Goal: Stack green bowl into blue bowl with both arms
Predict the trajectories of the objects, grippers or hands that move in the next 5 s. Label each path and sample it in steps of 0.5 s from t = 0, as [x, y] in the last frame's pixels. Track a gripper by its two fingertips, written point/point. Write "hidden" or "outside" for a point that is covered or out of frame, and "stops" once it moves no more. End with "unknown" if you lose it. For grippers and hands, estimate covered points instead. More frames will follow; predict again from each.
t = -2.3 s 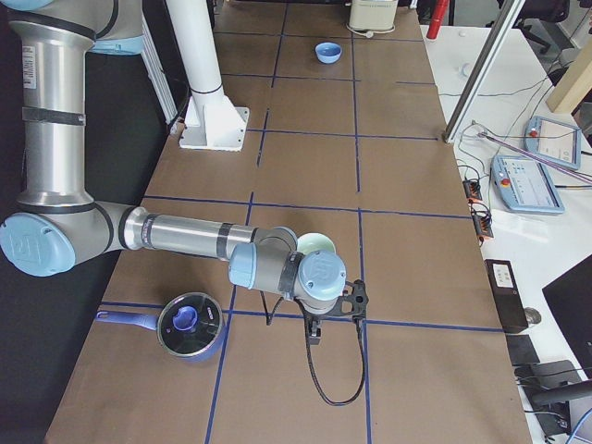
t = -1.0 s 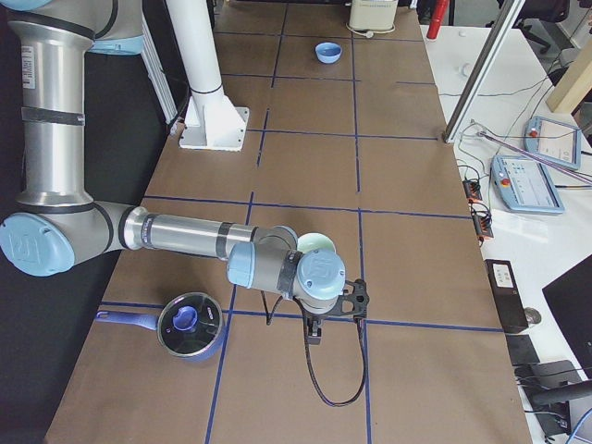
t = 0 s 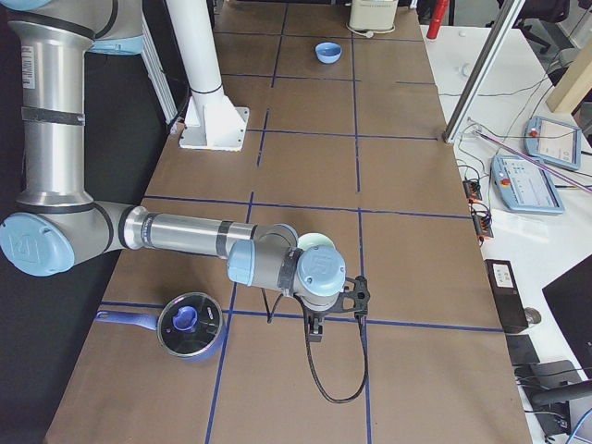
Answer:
blue bowl: [328, 53] [328, 53] [328, 53] [332, 53] [335, 53] [338, 56] [336, 88] [333, 117] [330, 122] stops
robot's left gripper: [331, 2]/[331, 9] [330, 25]/[332, 31] [324, 42]/[325, 50] [322, 47]/[323, 53] [320, 51]/[320, 52] [332, 54]/[333, 55] [333, 86]/[333, 86] [325, 113]/[325, 113] [321, 114]/[324, 119] [326, 98]/[333, 107] [326, 68]/[332, 77]
robot's right gripper: [317, 294]/[315, 330] [318, 292]/[317, 328] [318, 292]/[317, 327] [319, 291]/[318, 327] [320, 290]/[320, 326] [328, 288]/[329, 324] [330, 287]/[331, 323] [330, 287]/[329, 323] [330, 285]/[329, 321] [332, 281]/[330, 317] [330, 269]/[327, 300]

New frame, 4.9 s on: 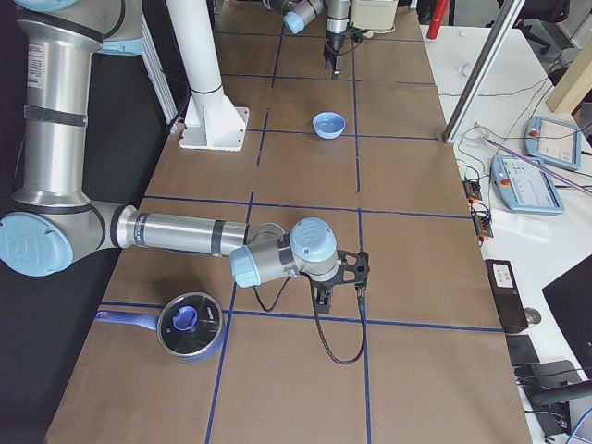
green bowl: hidden hidden [315, 250] [315, 250] [315, 250] [320, 242] [332, 221] [342, 200] [344, 169] [345, 138] [344, 113]
robot's left gripper: [327, 74]/[333, 83] [325, 51]/[330, 60] [325, 46]/[330, 55] [327, 44]/[331, 53] [327, 44]/[331, 53] [327, 44]/[331, 53] [327, 44]/[331, 53] [327, 43]/[332, 52] [340, 33]/[339, 43] [346, 13]/[341, 23] [344, 6]/[338, 16]
robot's right gripper: [331, 273]/[328, 305] [323, 258]/[319, 287] [316, 258]/[313, 284] [314, 263]/[310, 286] [313, 261]/[310, 282] [312, 267]/[311, 278] [316, 264]/[315, 265] [339, 222]/[339, 224] [359, 174]/[359, 175] [355, 140]/[355, 141] [340, 123]/[340, 124]

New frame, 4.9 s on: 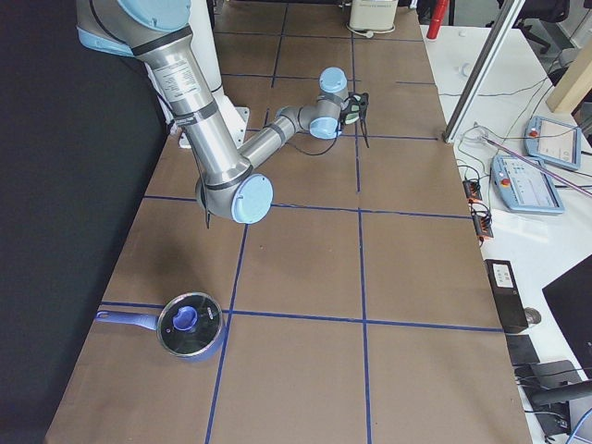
green bowl: [346, 113] [338, 116] [330, 118] stops
robot's left gripper: [345, 6]/[339, 15] [343, 5]/[338, 14] [343, 4]/[338, 13] [343, 3]/[339, 12] [343, 3]/[339, 12] outside/[340, 8] outside/[340, 5] outside outside stops
robot's right gripper: [343, 125]/[343, 126] [333, 123]/[333, 124] [328, 125]/[328, 126] [328, 121]/[327, 130] [333, 114]/[330, 134] [346, 129]/[346, 148] [358, 171]/[363, 194] [353, 217]/[362, 242] [341, 264]/[349, 294] [327, 286]/[330, 319] [319, 298]/[321, 333]

